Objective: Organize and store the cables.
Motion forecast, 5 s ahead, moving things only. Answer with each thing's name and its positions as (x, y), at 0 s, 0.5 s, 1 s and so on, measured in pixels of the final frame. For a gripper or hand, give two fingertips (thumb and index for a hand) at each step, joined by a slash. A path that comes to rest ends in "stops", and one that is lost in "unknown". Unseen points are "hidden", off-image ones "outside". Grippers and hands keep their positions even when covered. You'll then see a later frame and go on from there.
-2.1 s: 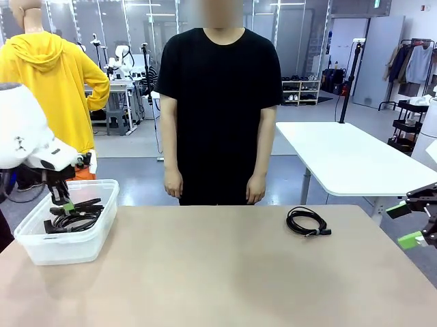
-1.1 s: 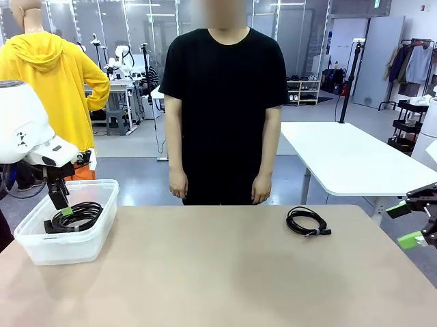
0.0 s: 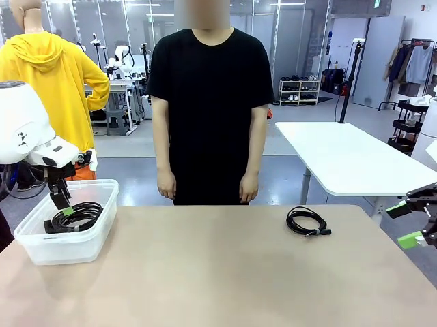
hand on the left: (175, 195)/(172, 199) (180, 195)/(178, 200) (186, 195)/(183, 200) (186, 196)/(183, 200) (184, 196)/(181, 200) (182, 196)/(180, 200) (181, 196)/(178, 200) (179, 196)/(176, 201) (182, 196)/(179, 201) stops
hand on the right: (240, 198)/(242, 202) (246, 197)/(248, 202) (252, 197)/(254, 202) (251, 196)/(253, 201) (250, 196)/(252, 200) stops
robot's left gripper: (68, 213)/(67, 199) (68, 213)/(67, 199) (75, 200)/(73, 186) (57, 185)/(56, 173) (50, 213)/(50, 197) stops
robot's right gripper: (390, 217)/(400, 243) (390, 217)/(400, 243) (390, 217)/(400, 243) (390, 217)/(400, 243) (390, 217)/(400, 243) (390, 217)/(400, 243) (391, 198)/(406, 228) (351, 188)/(364, 209) (341, 194)/(353, 216) (342, 195)/(353, 216) (326, 213)/(335, 234)

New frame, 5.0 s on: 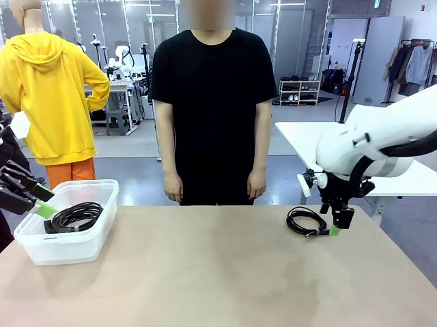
coiled black USB cable: (307, 222) (307, 222) (307, 222) (307, 222) (309, 223) (309, 213) (302, 202) (275, 201) (235, 211) (217, 229) (209, 251)
hand on the left: (182, 198)/(180, 202) (177, 198)/(174, 202) (178, 198)/(175, 202) (182, 197)/(180, 201) (184, 196)/(181, 201) (183, 196)/(180, 201) (178, 196)/(176, 201) (172, 196)/(169, 200) (163, 196)/(161, 201) (164, 198)/(161, 202) (179, 200)/(176, 204)
hand on the right: (248, 194)/(250, 200) (243, 196)/(245, 201) (244, 196)/(246, 202) (249, 196)/(251, 202) (251, 196)/(253, 201) (249, 196)/(250, 200) (245, 196)/(246, 201) (238, 196)/(240, 201) (233, 196)/(235, 201) (236, 198)/(238, 203) (242, 201)/(245, 205)
robot's right gripper: (326, 213)/(335, 234) (319, 216)/(327, 234) (317, 221)/(325, 238) (319, 235)/(321, 240) (319, 235)/(319, 235) (316, 226)/(318, 228) (318, 206)/(319, 208) (284, 208)/(285, 211) (239, 222)/(239, 226) (220, 238)/(221, 242) (214, 263)/(215, 267)

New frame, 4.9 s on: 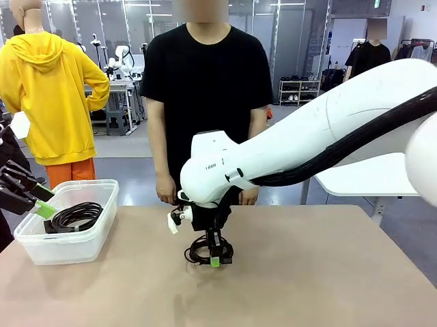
hand on the left: (175, 200)/(173, 204) (185, 199)/(182, 204) (192, 199)/(188, 204) (194, 198)/(190, 203) (188, 199)/(185, 204) (177, 200)/(173, 205) (167, 201)/(163, 206) stops
hand on the right: (240, 200)/(242, 205) (251, 202)/(254, 206) (261, 202)/(264, 207) (262, 202)/(265, 207) (256, 202)/(259, 207) (244, 202)/(247, 207) (238, 202)/(240, 207) stops
robot's left gripper: (50, 214)/(51, 197) (50, 214)/(51, 197) (50, 214)/(51, 197) (66, 211)/(66, 194) (132, 203)/(132, 184) (180, 225)/(178, 203) (193, 243)/(191, 222) (194, 243)/(191, 223) (201, 247)/(200, 226) (215, 251)/(214, 233) (216, 267)/(215, 249)
robot's right gripper: (214, 261)/(215, 264) (211, 256)/(215, 269) (214, 248)/(218, 263) (229, 226)/(234, 243) (277, 222)/(282, 243) (317, 223)/(319, 247) (346, 215)/(343, 238) (347, 217)/(345, 240) (355, 205)/(352, 229) (389, 199)/(385, 220) (403, 203)/(398, 222)

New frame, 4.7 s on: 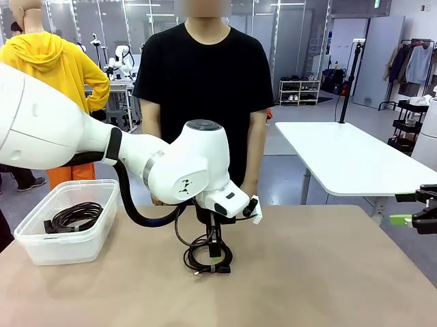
coiled black USB cable: (208, 255) (208, 255) (208, 255) (209, 256) (209, 256) (209, 238) (209, 221) (206, 221) (164, 198) (103, 186) (92, 186)
hand on the left: (167, 201)/(163, 206) (167, 201)/(163, 206) (166, 201)/(163, 206) (166, 201)/(163, 206) (167, 201)/(163, 206) (170, 201)/(167, 206) (174, 201)/(171, 206) (178, 201)/(175, 206) (177, 201)/(173, 206) (171, 202)/(167, 206) (164, 202)/(160, 207)
robot's left gripper: (217, 258)/(216, 239) (216, 272)/(215, 254) (215, 279)/(214, 261) (215, 273)/(215, 270) (215, 274)/(214, 269) (214, 258)/(213, 254) (213, 236)/(213, 232) (212, 240)/(212, 235) (168, 212)/(169, 208) (89, 202)/(92, 197) (80, 204)/(82, 200)
robot's right gripper: (396, 199)/(391, 219) (404, 208)/(399, 227) stops

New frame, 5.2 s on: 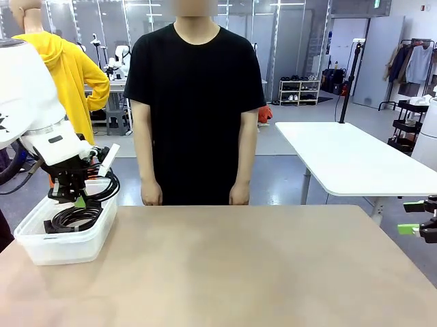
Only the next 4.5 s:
coiled black USB cable: (92, 187) (67, 183) (63, 190) (74, 202) (77, 211) stops
hand on the left: (161, 202)/(158, 207) (162, 202)/(159, 207) (164, 202)/(161, 207) (167, 202)/(164, 206) (172, 202)/(169, 206) (178, 202)/(174, 206) (179, 202)/(176, 206) (175, 202)/(172, 206) (166, 202)/(163, 207) (160, 202)/(156, 207)
hand on the right: (230, 202)/(233, 207) (231, 202)/(233, 207) (233, 202)/(236, 207) (236, 202)/(239, 207) (241, 202)/(243, 207) (246, 202)/(248, 207) (247, 202)/(250, 207) (243, 202)/(246, 207) (236, 202)/(239, 207) (231, 202)/(233, 207)
robot's left gripper: (81, 205)/(84, 200) (56, 198)/(59, 194) (59, 206)/(61, 202) (71, 215)/(73, 212) (67, 222)/(75, 207) (64, 220)/(74, 202) (61, 211)/(69, 192) stops

